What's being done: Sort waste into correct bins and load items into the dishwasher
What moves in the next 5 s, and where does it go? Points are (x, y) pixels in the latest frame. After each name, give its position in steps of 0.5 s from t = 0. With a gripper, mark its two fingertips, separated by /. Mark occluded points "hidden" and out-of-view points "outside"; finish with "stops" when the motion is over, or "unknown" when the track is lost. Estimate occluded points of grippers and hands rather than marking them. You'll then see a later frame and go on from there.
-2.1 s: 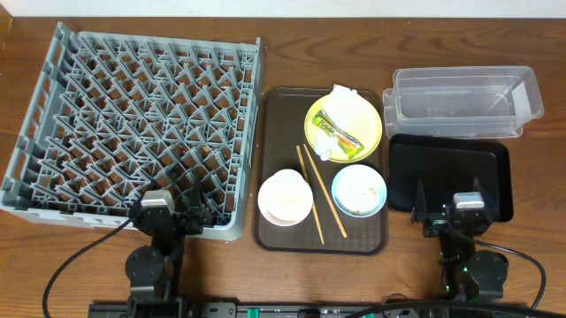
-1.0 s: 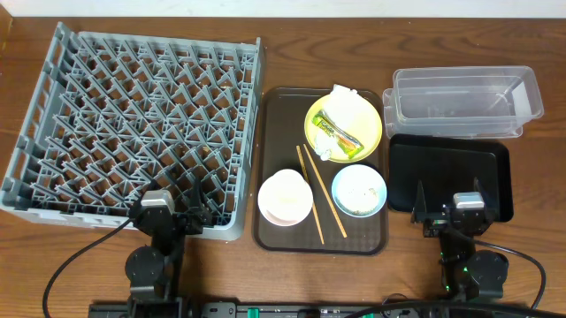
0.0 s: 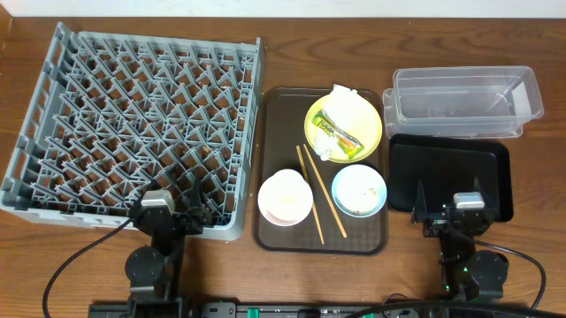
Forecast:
green and yellow snack wrapper: (337, 133) (337, 133) (337, 133) (337, 133) (337, 133) (337, 133) (344, 114) (379, 106) (433, 120) (449, 107) (449, 107)
white paper napkin: (335, 120) (335, 120) (335, 120) (335, 120) (335, 120) (335, 120) (335, 120) (335, 120) (335, 120) (335, 120) (347, 110)
robot's left gripper: (159, 173)/(201, 174) (163, 183)/(204, 183) (159, 180)/(201, 176) (162, 185)/(204, 179) (162, 179)/(203, 173) stops
robot's right gripper: (421, 182)/(472, 179) (418, 182)/(466, 181) (410, 156)/(456, 154) (389, 131)/(428, 125) (342, 131)/(375, 117) (337, 149)/(358, 140) (349, 148)/(349, 148) (421, 98)/(421, 98) (398, 74)/(417, 82) (326, 116)/(350, 116) (333, 130)/(333, 130)

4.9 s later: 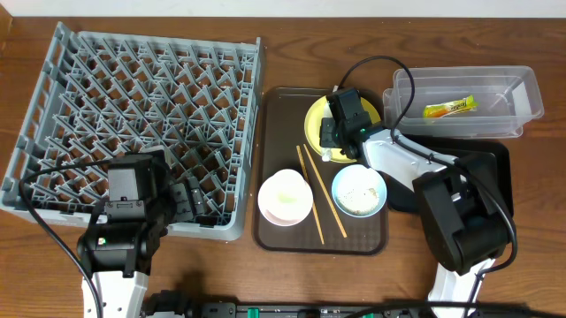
green and yellow snack wrapper: (449, 107) (449, 107) hidden hidden (461, 122) stops
white paper napkin: (335, 120) (396, 71) hidden hidden (440, 104) stops
light blue bowl: (359, 190) (359, 190) (359, 190) (359, 190) (359, 190) (366, 184) (382, 177) (398, 171) (411, 164) (438, 160) (461, 159)
rice food scraps: (360, 194) (360, 194) (360, 194) (360, 194) (360, 194) (367, 189) (386, 185) (405, 182) (420, 182) (428, 184) (435, 184)
robot's right gripper: (333, 130)/(334, 130) (392, 85)/(392, 85) (420, 70)/(440, 80) (349, 162)/(372, 158) (326, 195)/(341, 190) (335, 188)/(335, 188) (370, 153)/(370, 153) (395, 152)/(395, 152) (412, 153)/(412, 153) (447, 148)/(447, 148) (473, 146)/(473, 146)

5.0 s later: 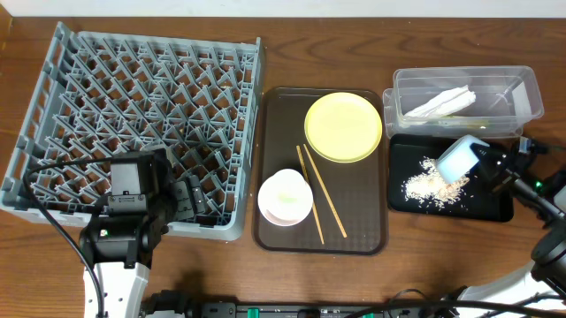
light blue bowl: (461, 159) (462, 159) (470, 160) (459, 166) (430, 157) (379, 121) (337, 126) stops
white cup: (287, 193) (287, 193) (287, 193) (287, 193) (287, 193) (287, 193) (287, 193) (287, 193) (286, 188) (282, 158) (278, 129)
robot's left gripper: (163, 179)/(204, 174) (163, 179)/(204, 174) (163, 179)/(204, 173) (163, 179)/(204, 173) (163, 178)/(204, 173) (163, 177)/(204, 171) (163, 176)/(204, 171) (163, 176)/(204, 171) (163, 176)/(204, 171) (163, 176)/(204, 171) (206, 127)/(240, 133)
robot's right gripper: (473, 146)/(473, 146) (473, 145)/(473, 145) (474, 148)/(474, 149) (468, 156)/(468, 156) (430, 157)/(430, 157) (362, 123)/(362, 123) (318, 145)/(319, 145) (307, 139)/(321, 129) (298, 182)/(306, 177) (306, 166)/(306, 166) (299, 115)/(299, 115)

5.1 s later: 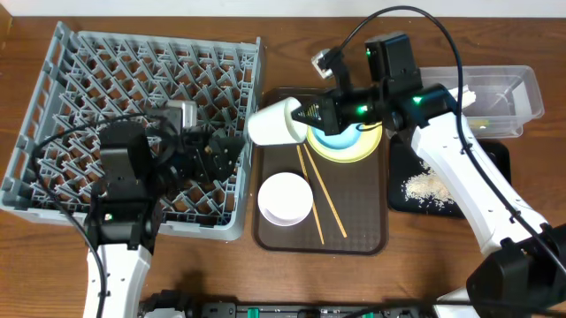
white cup: (278, 123) (268, 134) (264, 136) (248, 136) (168, 151) (150, 168) (165, 176) hidden hidden (167, 175) (167, 175)
robot's left gripper: (219, 119)/(250, 131) (258, 119)/(270, 154) (268, 127)/(275, 157) (260, 122)/(271, 148) (164, 152)/(192, 146) (139, 170)/(168, 158) (143, 174)/(180, 157) (210, 145)/(251, 145) (307, 174)/(337, 192) (320, 207)/(334, 216) (321, 206)/(327, 210)
robot's right gripper: (291, 114)/(291, 114) (280, 123)/(280, 123) (275, 130)/(275, 130) (283, 124)/(285, 120) (338, 131)/(357, 129) (368, 123)/(390, 122) (367, 126)/(391, 125) (373, 125)/(416, 127) (395, 122)/(439, 134) stops

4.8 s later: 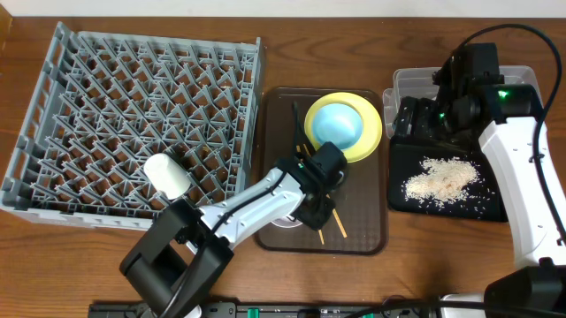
light blue bowl: (337, 126) (337, 126) (337, 126) (337, 126) (337, 126) (337, 126) (337, 126) hidden hidden hidden (325, 101)
pale pink bowl: (287, 201) (286, 198) hidden (196, 99) (177, 111) (171, 132) stops
robot's left gripper: (321, 207)/(333, 215) (321, 206)/(323, 207) (291, 136)/(292, 137) (209, 84)/(210, 84) (170, 92)/(172, 90) (129, 122)/(140, 106) (167, 99)/(197, 92) (275, 55)/(317, 69) (354, 119)/(379, 141) (360, 140)/(364, 144) (355, 107)/(356, 108)
robot's right gripper: (396, 124)/(439, 136) (396, 125)/(439, 137) (396, 126)/(439, 138) (396, 126)/(439, 138) (396, 126)/(439, 138) (396, 126)/(439, 138) (406, 130)/(452, 141) (434, 135)/(479, 152) stops

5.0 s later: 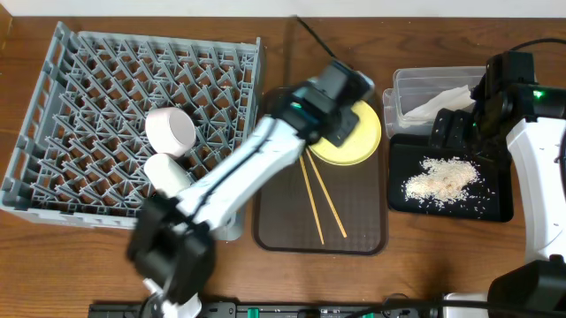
light blue bowl: (325, 101) (240, 62) (219, 82) (200, 109) (196, 114) hidden (196, 114) (196, 114) (196, 114) hidden hidden
wooden chopstick: (310, 194) (310, 194) (310, 194) (310, 194) (310, 194) (310, 194) (310, 194) (309, 195) (306, 195) (276, 171) (246, 145)
robot's left gripper: (355, 107)/(356, 108) (260, 47)/(261, 48) (214, 57)/(214, 57) (171, 66)/(174, 53) (160, 56)/(167, 42) (220, 121)/(257, 114) (285, 156)/(323, 156) (292, 178)/(326, 176) (307, 177)/(317, 177) (308, 177)/(310, 176) (261, 108)/(264, 109)

